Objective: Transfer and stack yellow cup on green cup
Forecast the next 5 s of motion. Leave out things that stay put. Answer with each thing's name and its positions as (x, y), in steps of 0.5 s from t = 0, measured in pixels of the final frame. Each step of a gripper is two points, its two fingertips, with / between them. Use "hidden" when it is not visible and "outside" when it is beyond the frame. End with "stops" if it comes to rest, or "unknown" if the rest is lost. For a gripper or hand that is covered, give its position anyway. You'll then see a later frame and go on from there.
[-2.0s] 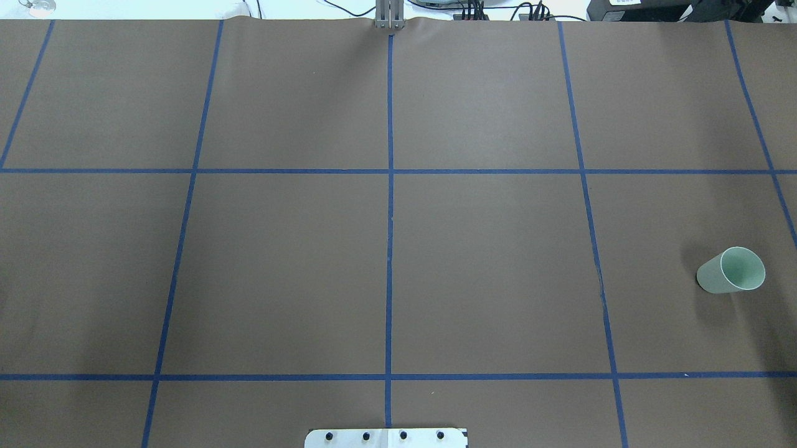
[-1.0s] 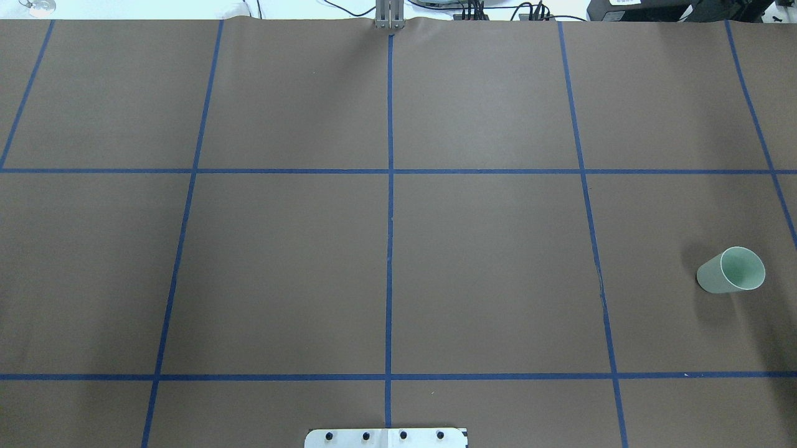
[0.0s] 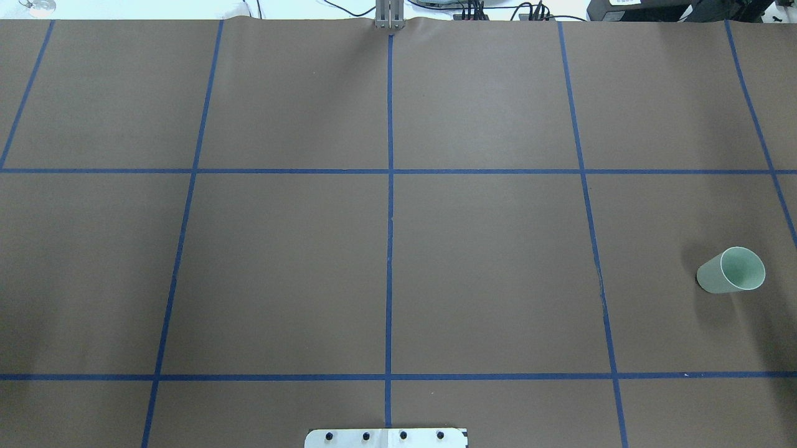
yellow cup: hidden hidden hidden hidden hidden hidden (7, 108) (59, 116) (144, 149) (265, 188) (320, 189)
left gripper: outside outside outside outside outside outside outside (79, 129)/(45, 93) (161, 172)/(137, 127) (275, 212)/(263, 165) (328, 213)/(318, 167)
right gripper: outside outside outside outside outside outside outside outside outside (777, 121)/(796, 137) (676, 117)/(706, 135)

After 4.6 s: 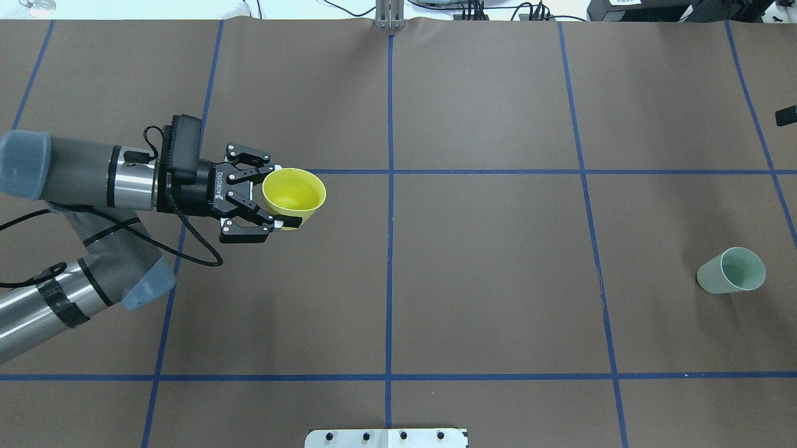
yellow cup: (294, 197) (328, 186) (360, 177) (369, 182) (376, 190) (379, 196) (380, 197) (382, 198) (388, 201) (396, 201) (429, 182)
left gripper: (301, 221)/(293, 174) (337, 211)/(326, 164) (370, 201)/(358, 155) (378, 205)/(367, 159) (384, 214)/(373, 167) (389, 219)/(377, 172) (390, 221)/(379, 173) (392, 223)/(381, 174) (396, 228)/(385, 174) (403, 233)/(390, 169) (403, 220)/(387, 159)
right gripper: (777, 121)/(796, 137) (645, 115)/(678, 134) (515, 113)/(563, 134) (430, 142)/(487, 162) (379, 175)/(441, 190) (384, 194)/(443, 207) (383, 200)/(440, 211) (382, 206)/(436, 215) (393, 205)/(415, 209) (405, 201)/(412, 204) (439, 186)/(446, 188)

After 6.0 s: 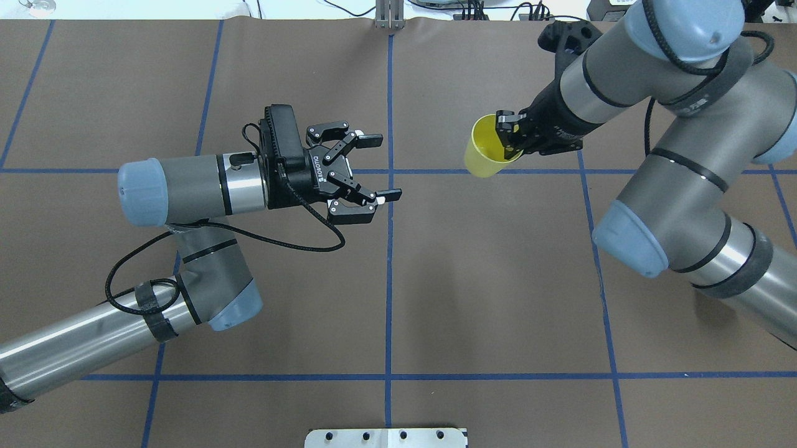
yellow cup: (492, 144) (595, 110) (639, 109) (664, 111) (688, 112) (720, 113) (763, 127) (786, 177) (794, 232) (789, 243) (772, 242)
left gripper: (401, 194)/(382, 139) (356, 152)/(331, 109) (250, 120)/(217, 86) (149, 95)/(114, 66) (61, 96)/(31, 71) (10, 106)/(0, 82) outside outside outside outside outside
right gripper: (507, 156)/(513, 158) (609, 117)/(615, 120) (654, 115)/(660, 118) (679, 117)/(686, 120) (704, 119)/(710, 121) (736, 120)/(742, 123) (770, 122)/(776, 124) outside outside outside (784, 246)/(790, 252)

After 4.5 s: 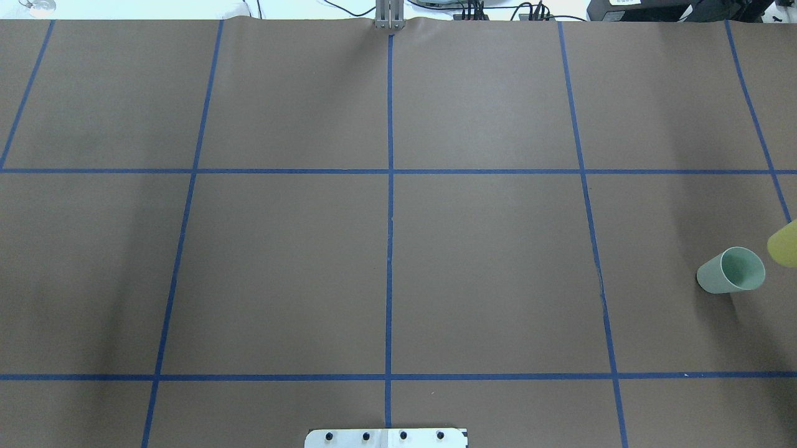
yellow cup: (790, 243) (772, 242) (766, 244) (763, 247) (756, 254) (741, 268) stops
right gripper: outside (784, 246)/(791, 252) (777, 249)/(783, 255) (775, 252)/(782, 258) (770, 253)/(784, 263) (760, 250)/(796, 271) outside outside outside outside outside

